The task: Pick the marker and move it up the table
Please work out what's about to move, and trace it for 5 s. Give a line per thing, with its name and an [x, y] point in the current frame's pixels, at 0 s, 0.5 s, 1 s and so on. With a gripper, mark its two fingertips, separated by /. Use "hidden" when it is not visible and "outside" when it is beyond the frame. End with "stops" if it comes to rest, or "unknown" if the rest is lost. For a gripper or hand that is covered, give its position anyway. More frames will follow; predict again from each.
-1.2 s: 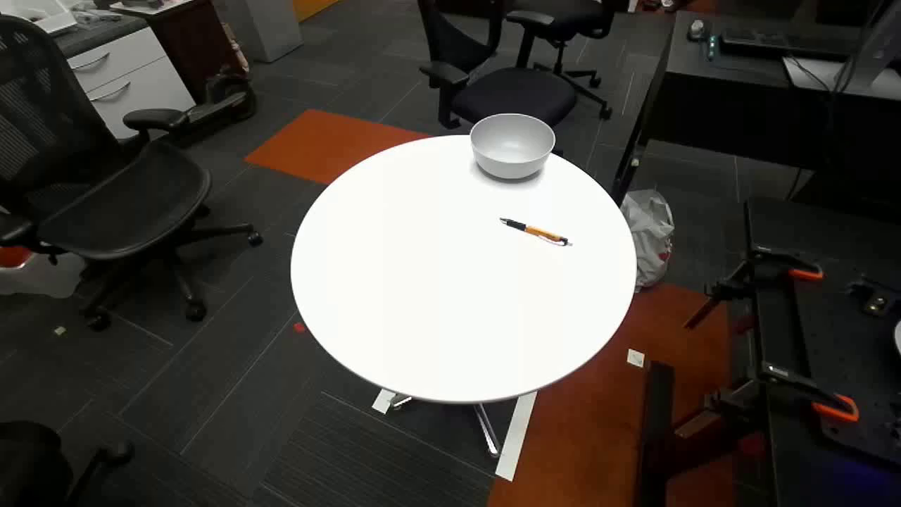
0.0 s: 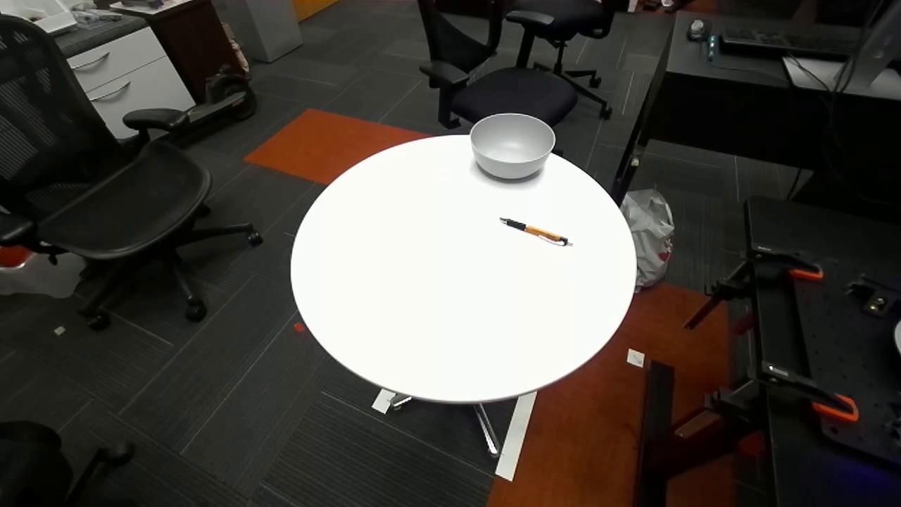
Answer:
orange and black pen: [536, 232] [536, 232] [536, 232] [536, 232] [536, 232] [536, 232] [536, 232] [536, 232] [536, 232] [534, 230] [519, 223]
gripper: outside [725, 63]/[695, 80] [655, 132]/[624, 160] [620, 165]/[589, 198] [614, 165]/[584, 198] [565, 177]/[540, 210] [557, 199]/[532, 230] [545, 203]/[521, 232] [541, 210]/[519, 235] [532, 221]/[525, 230] [515, 217]/[511, 222]

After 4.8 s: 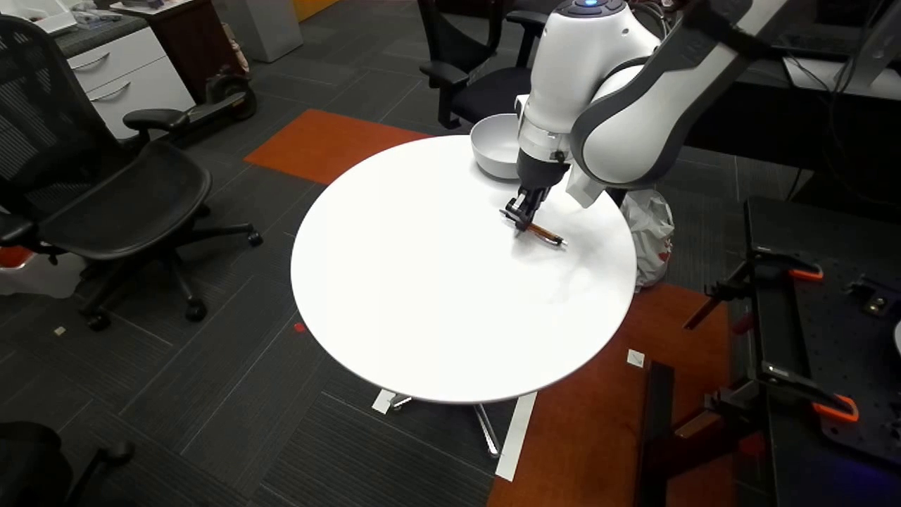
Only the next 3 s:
orange and black pen: [534, 228] [497, 215] [454, 196] [415, 199] [393, 207] [386, 214] [384, 213]
gripper: [526, 221]/[522, 225] [490, 209]/[486, 213] [447, 188]/[443, 192] [407, 190]/[403, 195] [388, 200]/[383, 204] [383, 198]/[374, 208] [388, 185]/[363, 210]

